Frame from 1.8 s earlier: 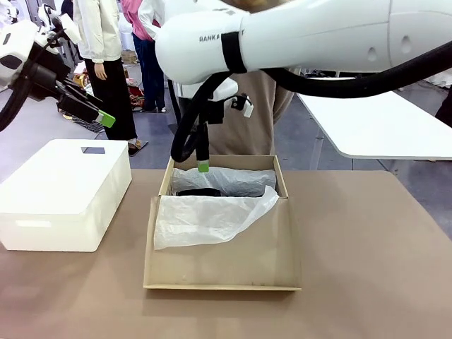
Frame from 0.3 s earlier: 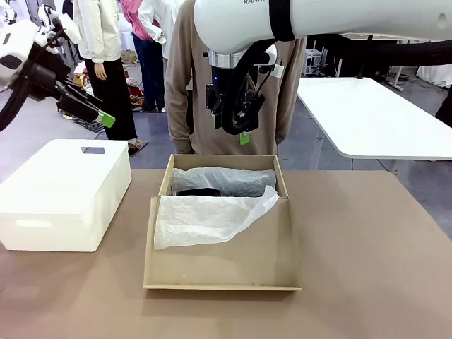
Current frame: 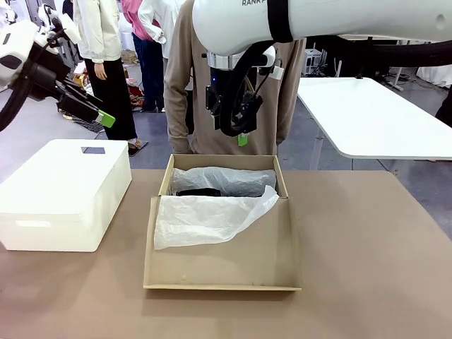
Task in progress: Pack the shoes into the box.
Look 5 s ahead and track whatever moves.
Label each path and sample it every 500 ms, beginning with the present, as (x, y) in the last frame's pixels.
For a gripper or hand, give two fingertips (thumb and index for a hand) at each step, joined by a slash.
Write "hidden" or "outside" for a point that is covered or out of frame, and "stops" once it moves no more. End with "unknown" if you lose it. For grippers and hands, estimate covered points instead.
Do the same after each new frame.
white tissue paper: (209, 218) (209, 218) (209, 218) (209, 218) (210, 215) (210, 218) (210, 220) (210, 220) (210, 220) (225, 179) (225, 178)
hand on the left: outside (193, 163)/(186, 172) (196, 160)/(190, 169) (210, 155)/(203, 162) (217, 187)/(210, 192) (218, 190)/(210, 195) (218, 192)/(211, 198) (214, 204)/(207, 222) (209, 217)/(203, 246) (214, 170)/(206, 177) (215, 166)/(212, 172)
robot's right gripper: (242, 144)/(220, 128) (240, 136)/(214, 121) (275, 117)/(238, 107) (323, 110)/(290, 112) (324, 110)/(290, 113) (326, 111)/(294, 114) (353, 115)/(336, 124) (352, 129)/(344, 140) (351, 130)/(344, 140) (347, 131)/(342, 142) (335, 140)/(348, 155)

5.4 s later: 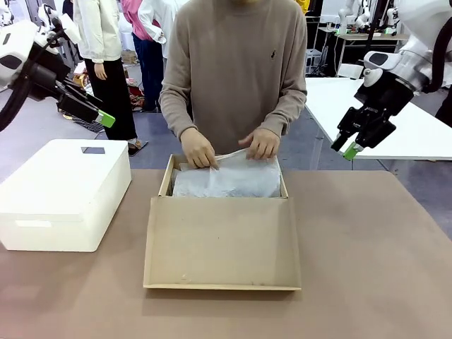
hand on the left: (215, 162)/(217, 169) (204, 164)/(198, 171) (202, 166)/(196, 171) (203, 153)/(197, 163) (202, 155)/(196, 165) (202, 157)/(196, 167) (201, 158)/(195, 168) outside outside outside outside
hand on the right: (239, 143)/(248, 157) (232, 140)/(251, 169) (232, 141)/(253, 166) (249, 131)/(261, 142) outside outside outside outside outside outside outside
robot's right gripper: (335, 150)/(346, 158) (339, 152)/(341, 154) (340, 151)/(340, 151) (339, 154)/(339, 155) (332, 174)/(332, 174) (331, 188)/(332, 188) (331, 188)/(331, 188) (326, 196)/(326, 196) (321, 212)/(321, 212) (313, 225)/(313, 225) (304, 230)/(304, 230)

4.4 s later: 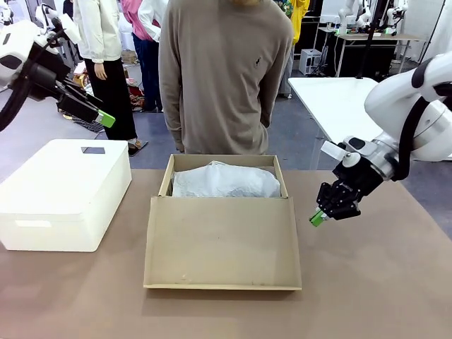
cardboard shoe box with hinged lid: (222, 222) (222, 222) (222, 222) (222, 222) (222, 222) (222, 219) (222, 206) (223, 186) (223, 182) (223, 190) (223, 192)
hand on the right: outside outside outside (269, 151)/(275, 164) (265, 145)/(270, 155) (267, 149)/(272, 152) (280, 169)/(284, 177) outside outside (278, 165)/(282, 174) outside
robot's right gripper: (314, 223)/(315, 223) (305, 229)/(305, 229) (298, 237)/(298, 237) (291, 242)/(291, 243) (287, 246)/(287, 247) (288, 243)/(288, 244) (288, 226)/(288, 226) (288, 198)/(288, 198) (288, 179)/(288, 179) (283, 170)/(283, 170) (280, 162)/(280, 163)

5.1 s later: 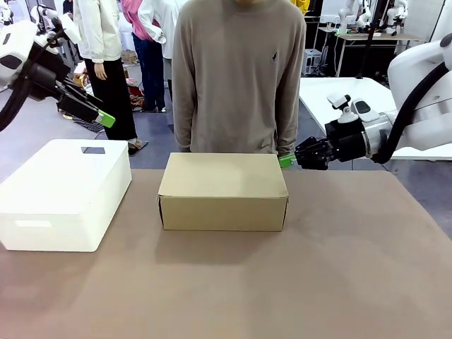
robot's left gripper: (112, 123)/(101, 106) (112, 123)/(101, 106) (112, 123)/(101, 106) (112, 123)/(101, 106) (120, 124)/(108, 106) (134, 130)/(121, 112) (157, 130)/(149, 120) (170, 136)/(169, 135) (174, 136)/(174, 136) (174, 136)/(174, 135) (198, 135)/(198, 135)
robot's right gripper: (281, 163)/(281, 163) (282, 165)/(282, 165) (290, 158)/(290, 158) (308, 152)/(305, 158) (323, 149)/(316, 163) (335, 124)/(324, 140) (334, 121)/(321, 138) stops

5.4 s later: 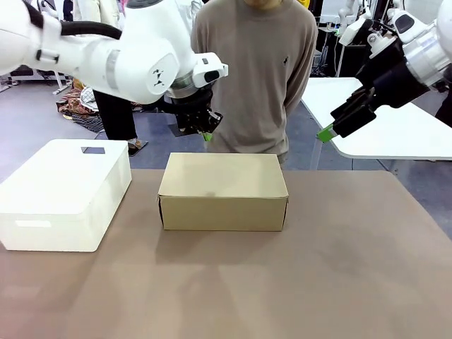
robot's left gripper: (209, 138)/(209, 138) (222, 144)/(221, 144) (219, 152)/(219, 152) (219, 157)/(218, 157) (218, 158)/(218, 158) (220, 144)/(220, 144) (220, 144)/(220, 144) (220, 144)/(220, 144) (218, 142)/(218, 142) (192, 144)/(191, 144) (166, 148)/(152, 140)

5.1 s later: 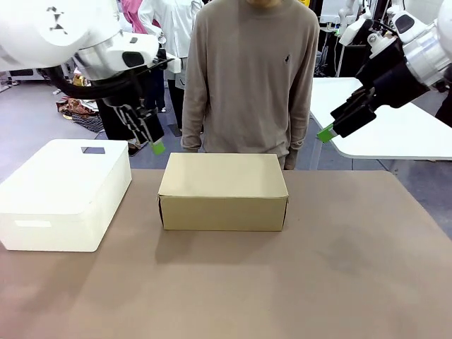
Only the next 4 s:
cardboard shoe box with hinged lid: (223, 192) (223, 192) (223, 192) (266, 169) (313, 141) (359, 120) (368, 119) stops
hand on the left: outside (179, 155)/(173, 165) (141, 145)/(139, 160) (202, 138)/(205, 159) (275, 126)/(286, 150) (351, 120)/(366, 132) (315, 138)/(321, 146) (255, 161)/(249, 167) (247, 167)/(239, 173)
hand on the right: (284, 173)/(288, 181) (284, 165)/(292, 174) (295, 147)/(307, 162) (307, 128)/(321, 141) (317, 103)/(333, 110) (325, 90)/(340, 90) outside outside outside
robot's left gripper: (161, 151)/(146, 141) (148, 168)/(133, 152) (146, 175)/(132, 159) stops

